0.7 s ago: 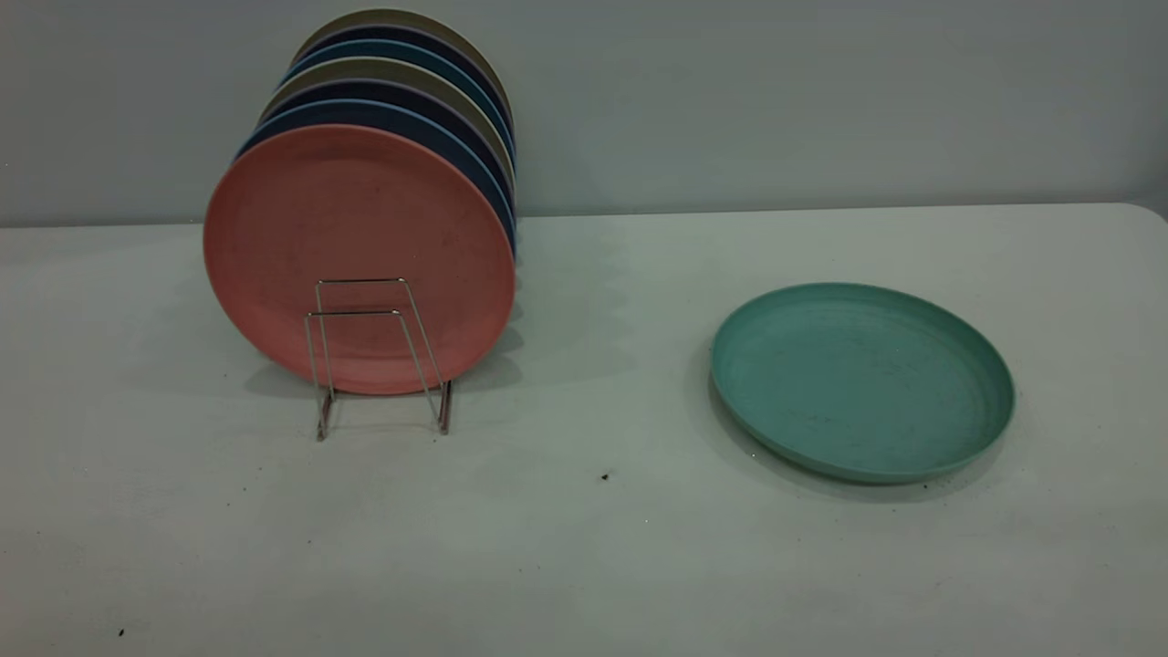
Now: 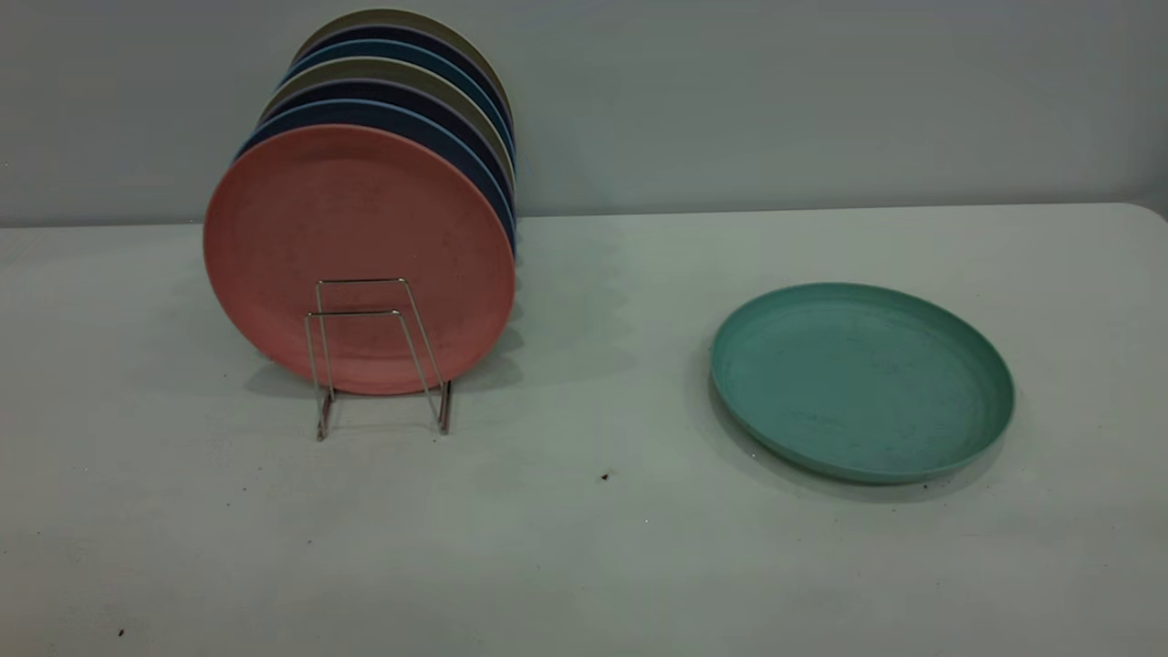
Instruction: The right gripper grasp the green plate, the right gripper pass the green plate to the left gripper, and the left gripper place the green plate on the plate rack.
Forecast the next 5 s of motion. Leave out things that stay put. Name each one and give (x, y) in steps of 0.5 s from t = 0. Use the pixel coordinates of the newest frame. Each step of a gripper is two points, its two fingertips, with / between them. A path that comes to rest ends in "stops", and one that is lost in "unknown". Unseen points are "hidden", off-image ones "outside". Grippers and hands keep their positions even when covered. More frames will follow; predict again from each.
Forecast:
green plate: (861, 381) (861, 381) (861, 381) (861, 381) (861, 381) (861, 381) (847, 357) (828, 323) (808, 289) (769, 275) (728, 262)
robot's left gripper: outside outside outside outside outside (417, 202)/(476, 189) (533, 259)/(593, 251) (537, 255)/(598, 245) (572, 240)/(636, 229) (597, 253)/(662, 229) (635, 245)/(649, 239)
robot's right gripper: outside outside outside outside (1110, 281)/outside (1009, 320)/(1072, 350) (985, 368)/(1034, 402) (948, 391)/(960, 400) (919, 312)/(920, 313) (854, 266)/(855, 267) (829, 258)/(841, 271)

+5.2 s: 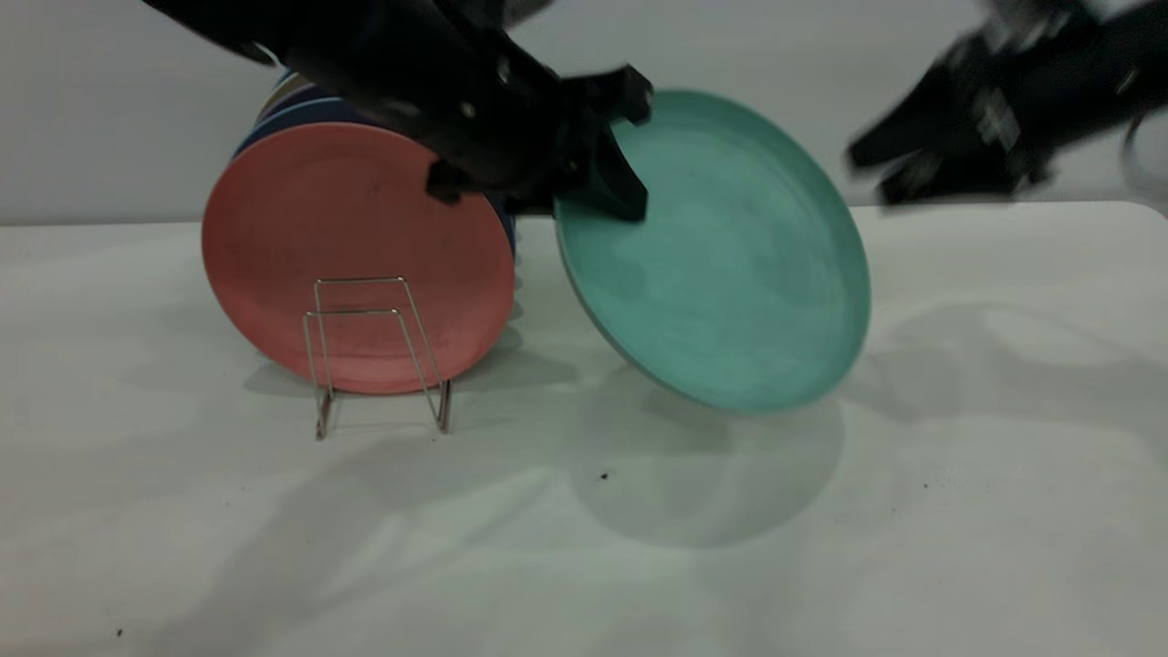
green plate: (712, 250) (393, 104) (204, 97) (241, 123) (292, 154) (313, 211) (334, 268) (342, 287) stops
robot's left gripper: (626, 213)/(640, 208) (336, 16)/(346, 15) outside (229, 3)/(227, 19) (289, 50)/(286, 65) (300, 97)/(298, 112) (311, 124)/(306, 158) (240, 1)/(248, 49) outside outside outside
robot's right gripper: (854, 162)/(880, 197) outside outside outside outside outside outside outside outside outside outside

